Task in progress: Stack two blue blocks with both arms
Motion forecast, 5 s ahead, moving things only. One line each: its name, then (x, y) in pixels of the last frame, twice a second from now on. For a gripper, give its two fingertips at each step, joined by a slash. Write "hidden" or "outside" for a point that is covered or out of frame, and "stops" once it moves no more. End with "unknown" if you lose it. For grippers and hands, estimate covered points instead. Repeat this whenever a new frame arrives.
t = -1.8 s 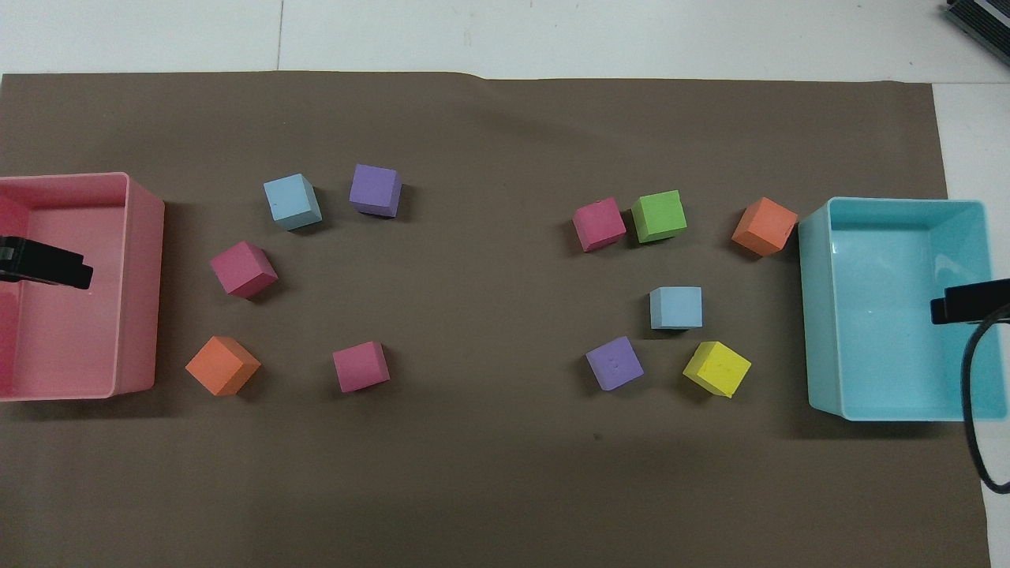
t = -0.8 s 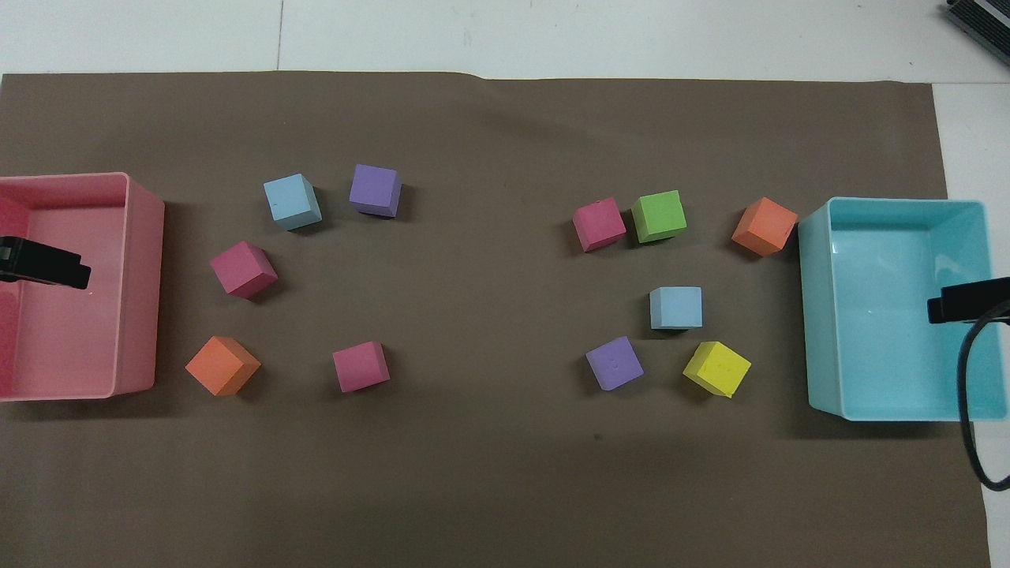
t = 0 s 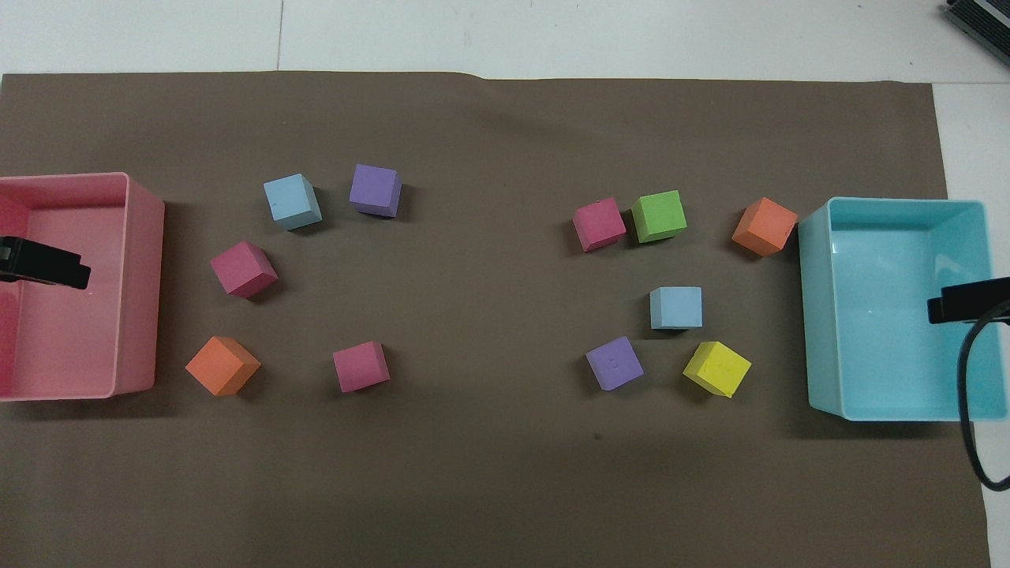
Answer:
robot's right gripper: outside/(938, 310) outside/(938, 310) outside/(938, 310) outside/(938, 310) outside/(939, 310) outside/(932, 312) (905, 278)/(822, 283) (797, 269)/(727, 273) (753, 279)/(691, 283) (723, 291)/(665, 295) (711, 300)/(656, 304)

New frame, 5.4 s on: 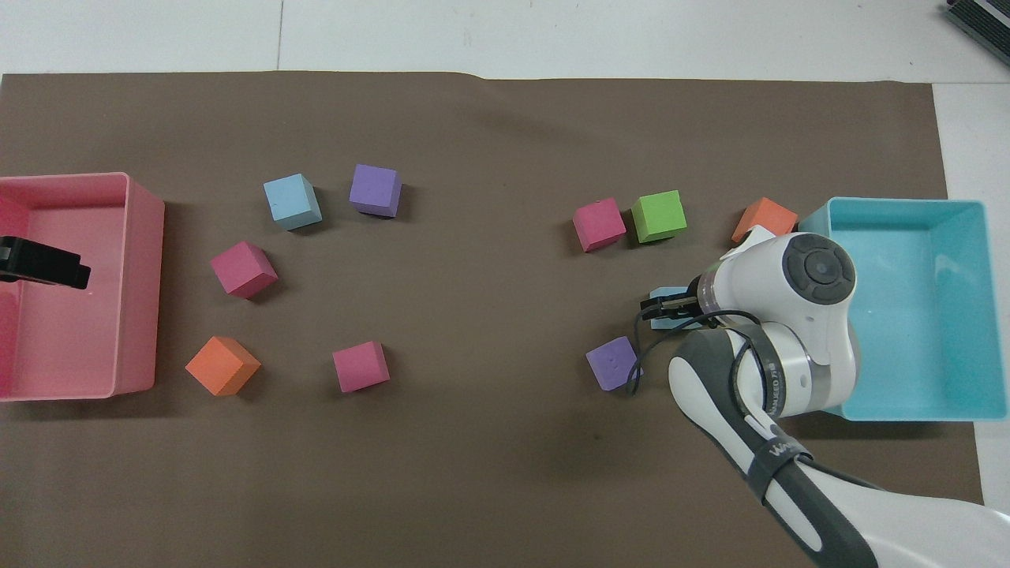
light blue block: (675, 308) (675, 308) (678, 302) (684, 290) (672, 280) (621, 274) (546, 282) hidden hidden hidden hidden
robot's right gripper: (707, 304)/(653, 310) (704, 310)/(653, 316) (693, 311)/(659, 313) (703, 293)/(666, 296) (696, 289)/(657, 291) (643, 278)/(601, 279) (565, 291)/(524, 288) (516, 300)/(478, 299) (502, 302)/(466, 303) stops

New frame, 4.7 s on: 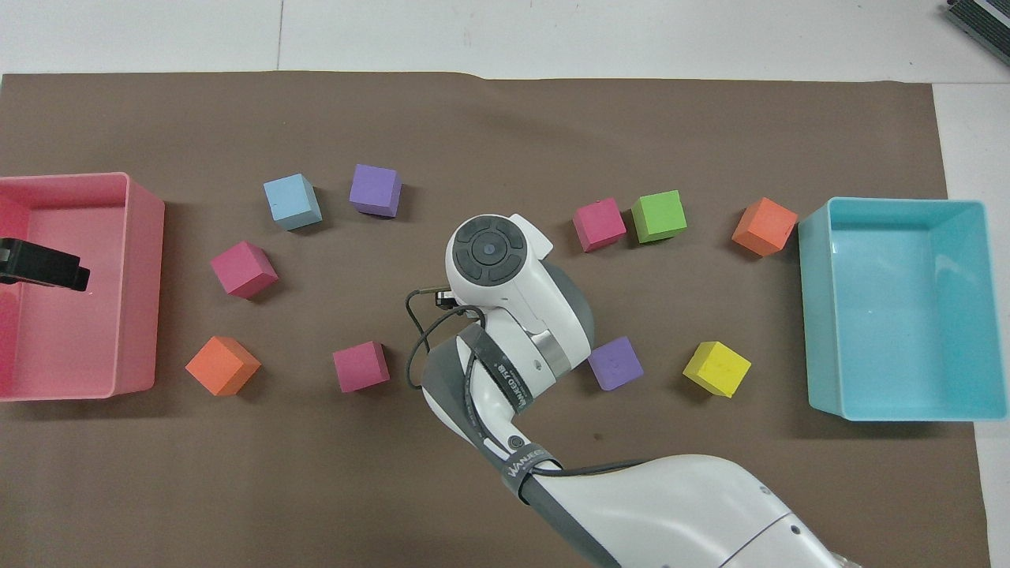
robot's left gripper: (83, 278)/outside (82, 277)/outside (89, 268)/outside (131, 208)/(47, 205) (200, 171)/(128, 176) (254, 163)/(190, 169) (285, 167)/(227, 176) (318, 181)/(265, 193) (328, 194)/(276, 206) (316, 194)/(270, 202) (307, 188)/(274, 195)
robot's right gripper: (506, 300)/(470, 302) (507, 305)/(472, 307) (518, 297)/(462, 299) (562, 264)/(501, 259) (585, 279)/(539, 273) (551, 297)/(549, 296) (557, 304)/(556, 304) (557, 307)/(556, 307) (555, 304)/(555, 303) (547, 306)/(547, 306) (544, 303)/(544, 303)

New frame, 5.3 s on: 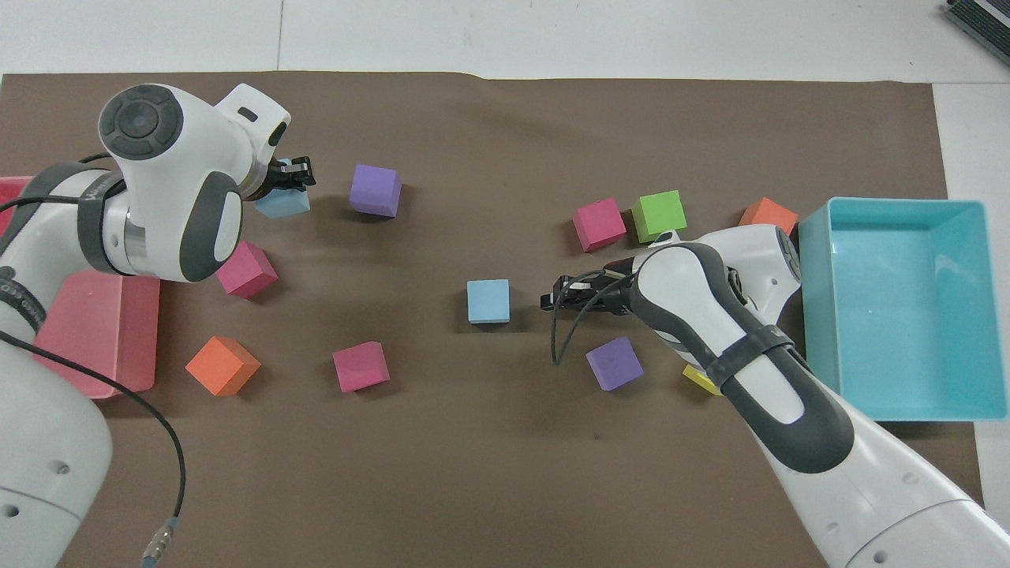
light blue block: (281, 189) (361, 208) (462, 261) hidden hidden hidden hidden hidden hidden hidden hidden
robot's left gripper: (301, 182)/(266, 188) (379, 199)/(341, 200) (479, 246)/(442, 247) (506, 283)/(470, 285) stops

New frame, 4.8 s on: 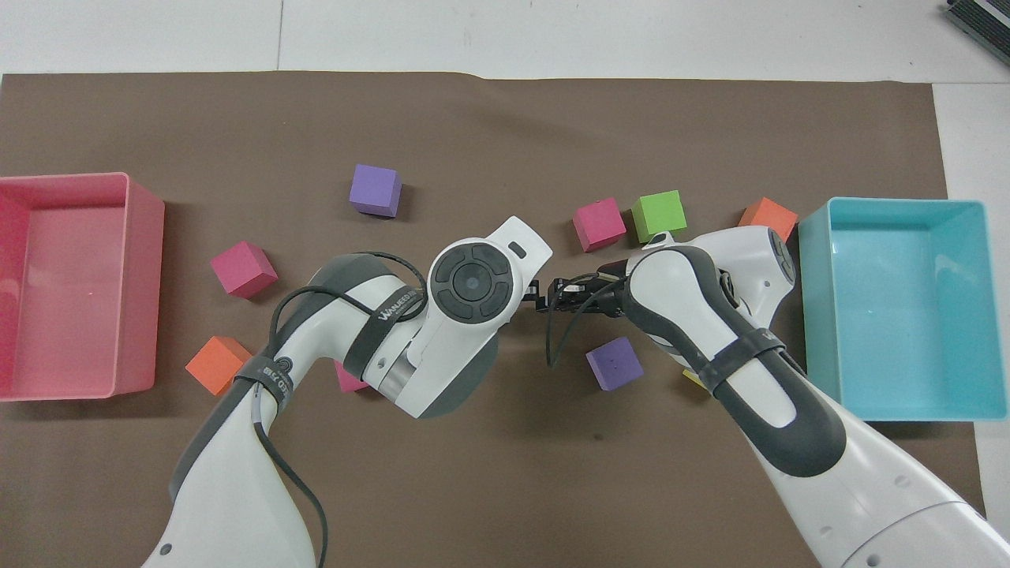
robot's left gripper: (505, 289)/(469, 291) (508, 289)/(466, 291) (510, 288)/(448, 291) (438, 285)/(369, 290) (356, 300)/(287, 301) (260, 259)/(188, 258) (130, 244)/(41, 243) (94, 256)/(3, 256) (103, 263)/(12, 261) stops
robot's right gripper: (540, 305)/(539, 305) (540, 305)/(539, 305) (540, 305)/(540, 304) (540, 305)/(540, 304) (550, 298)/(550, 298) (604, 273)/(574, 278) (681, 241)/(624, 254) (762, 211)/(695, 224) (882, 229)/(801, 235) (987, 280)/(896, 278) outside/(946, 319)

